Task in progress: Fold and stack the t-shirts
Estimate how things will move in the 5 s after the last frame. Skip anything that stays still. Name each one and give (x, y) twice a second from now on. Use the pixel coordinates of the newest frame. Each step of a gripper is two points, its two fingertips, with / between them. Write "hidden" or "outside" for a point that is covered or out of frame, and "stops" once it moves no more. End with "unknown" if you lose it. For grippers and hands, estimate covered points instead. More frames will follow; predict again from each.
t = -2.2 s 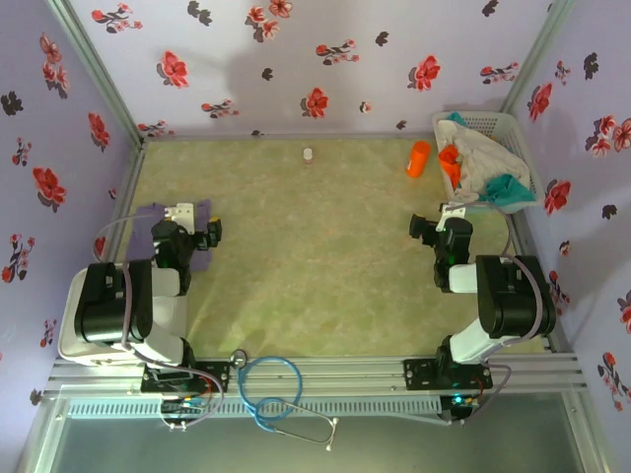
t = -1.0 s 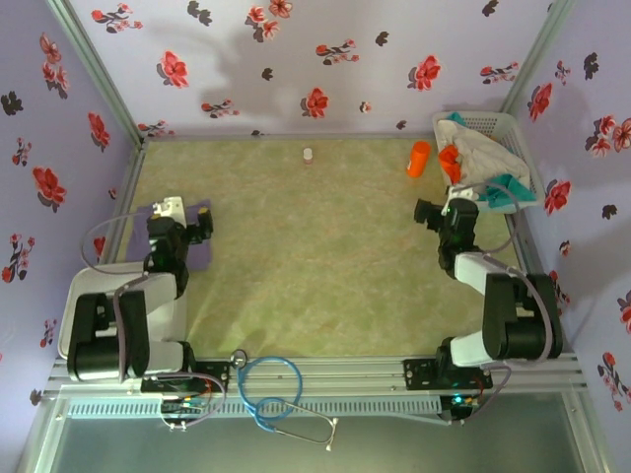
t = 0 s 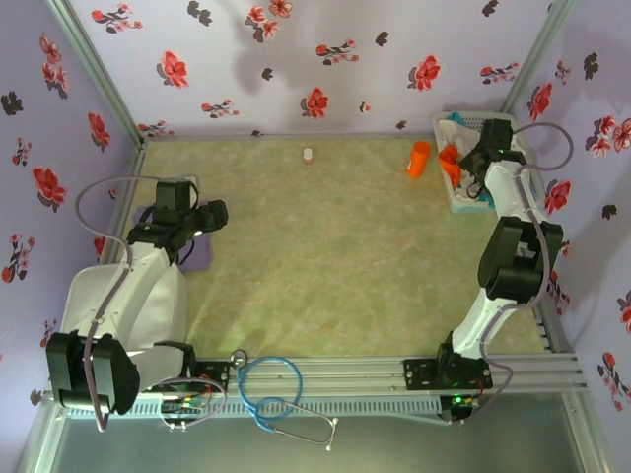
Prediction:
teal t-shirt: (495, 179) (495, 180) (494, 180) (492, 179) (490, 178) (493, 176) (497, 174) (502, 172) (507, 172) (513, 172) (515, 160)
white laundry basket: (487, 162) (487, 162) (487, 162) (487, 162) (487, 162) (488, 166) (490, 171) (492, 176) stops
cream t-shirt: (483, 160) (483, 160) (483, 159) (483, 157) (482, 154) (483, 156) (485, 158) (487, 161) (498, 161) (513, 164) (519, 178)
red-orange t-shirt: (452, 166) (452, 166) (451, 166) (451, 166) (450, 166) (451, 173) (454, 181) (456, 190) stops
robot's left gripper: (193, 215)/(219, 209) (200, 219)/(224, 214) (205, 221)/(227, 216) (206, 221)/(228, 217) (212, 222)/(233, 217) (217, 223)/(238, 218) (220, 224)/(240, 219) stops
robot's right gripper: (474, 167)/(495, 187) (492, 177)/(512, 195) (499, 188)/(511, 199) (510, 186)/(510, 186) (533, 161)/(533, 161) (527, 169)/(527, 169) (538, 157)/(538, 157) (545, 157)/(545, 157) (558, 150)/(558, 150) (565, 135)/(565, 135) (571, 100)/(571, 100)

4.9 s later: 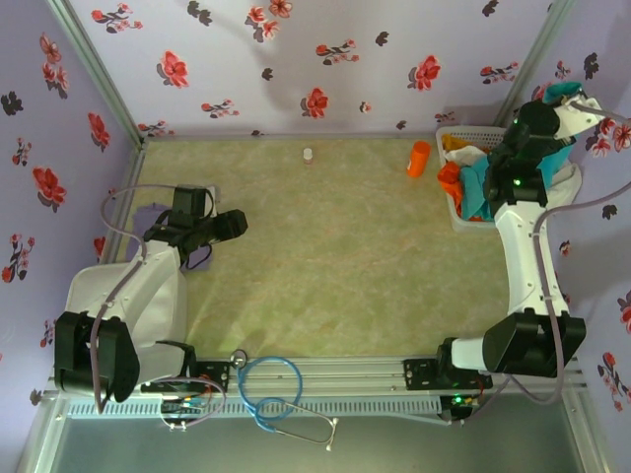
teal t-shirt: (515, 163) (513, 148) (499, 137) (467, 164) (447, 184) (426, 205) (414, 217) stops
cream t-shirt: (521, 175) (514, 185) stops
robot's left gripper: (222, 227)/(242, 221) (223, 228)/(243, 223) (224, 228)/(244, 222) (226, 226)/(245, 220) (226, 223)/(245, 217) (252, 232)/(272, 227) (292, 234)/(307, 231) (313, 238)/(320, 237) (294, 236)/(294, 236) (277, 229)/(291, 227) (303, 238)/(317, 238)
robot's right gripper: (570, 104)/(570, 104) (579, 84)/(579, 84) (567, 59)/(567, 59) (453, 106)/(453, 106) (346, 173)/(356, 172) (327, 180)/(362, 178) (391, 199)/(422, 211) (405, 200)/(436, 215) (414, 199)/(444, 214) stops

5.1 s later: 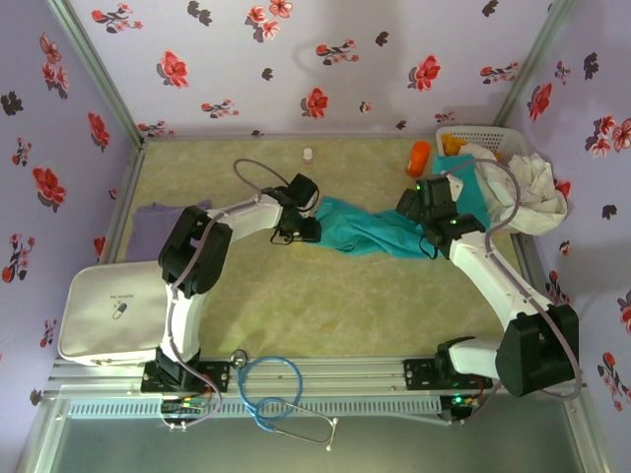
teal t-shirt: (414, 217) (414, 217) (399, 216) (384, 215) (370, 215) (355, 216) (341, 217) (333, 213) stops
robot's left gripper: (302, 238)/(315, 239) (304, 239)/(311, 239) (312, 240)/(312, 240) (289, 230)/(289, 230) (229, 215)/(229, 215) (224, 217)/(224, 217) (225, 221)/(225, 221) (226, 222)/(226, 222) stops
robot's right gripper: (411, 201)/(441, 216) (413, 200)/(443, 215) (412, 200)/(442, 215) (412, 200)/(442, 215) (407, 207)/(438, 221) (390, 231)/(416, 245) (395, 240)/(395, 241) (386, 183)/(386, 184) (376, 207)/(403, 218) (356, 221)/(370, 226) (363, 243)/(363, 243)

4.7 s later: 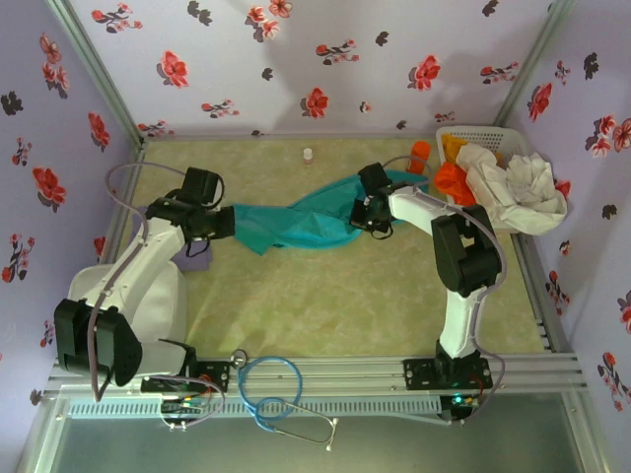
teal t-shirt: (330, 212) (335, 219) (337, 225) (337, 229) (337, 229) (337, 229) (337, 229) (336, 228) (332, 223) stops
robot's right gripper: (358, 226)/(359, 226) (364, 233)/(364, 233) (360, 204)/(381, 207) (367, 224)/(390, 226) (365, 246)/(376, 249) (365, 247)/(371, 249) (376, 246)/(399, 250) (389, 253)/(400, 254) (396, 200)/(396, 200) (385, 183)/(388, 183) (371, 189)/(401, 194)

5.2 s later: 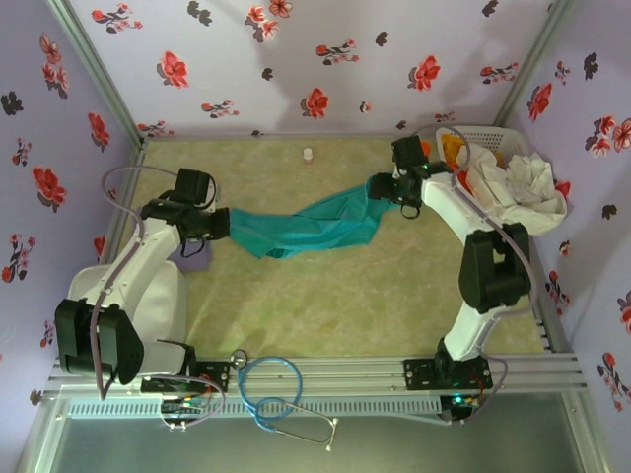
teal t-shirt: (329, 221) (329, 221) (329, 220) (337, 223) (345, 226) (350, 229) (353, 230) (353, 228) (350, 241) (344, 255) (342, 260)
robot's left gripper: (223, 228)/(223, 228) (225, 230)/(225, 230) (225, 230)/(225, 230) (224, 229)/(224, 229) (224, 224)/(224, 224) (224, 227)/(224, 227) (225, 227)/(225, 227) (222, 230)/(222, 230) (223, 266)/(223, 266) (230, 314)/(235, 311) (229, 272)/(249, 265)
robot's right gripper: (377, 193)/(403, 198) (374, 227)/(386, 232) (373, 219)/(373, 219) (392, 233)/(392, 233) (406, 248)/(406, 248) (389, 261)/(416, 263) (397, 278)/(418, 285) (408, 266)/(408, 266) (427, 278)/(427, 278) (429, 289)/(434, 291) (407, 264)/(436, 275)

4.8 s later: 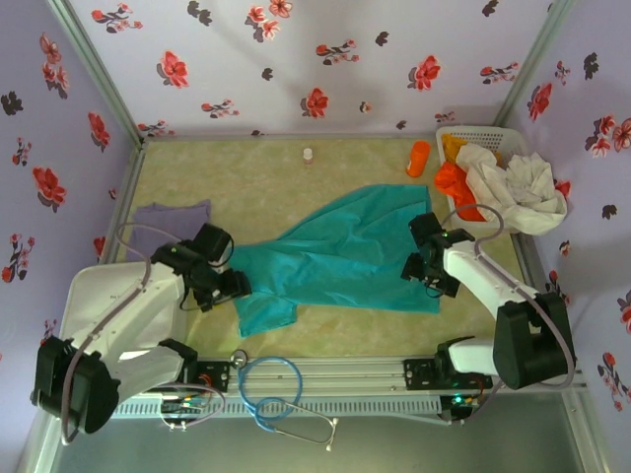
robot's left gripper: (223, 303)/(245, 294) (250, 233)/(264, 232) (276, 226)/(286, 227) (289, 234)/(300, 235) (296, 236)/(299, 236) (289, 235)/(289, 235) (277, 199)/(277, 199) (297, 238)/(297, 238) (281, 231)/(299, 235) (269, 204)/(281, 204) (280, 218)/(289, 218)
robot's right gripper: (414, 277)/(443, 289) (394, 246)/(422, 257) (383, 245)/(408, 256) (381, 246)/(406, 256) (379, 256)/(402, 265) (382, 257)/(404, 265) (383, 255)/(404, 263) stops

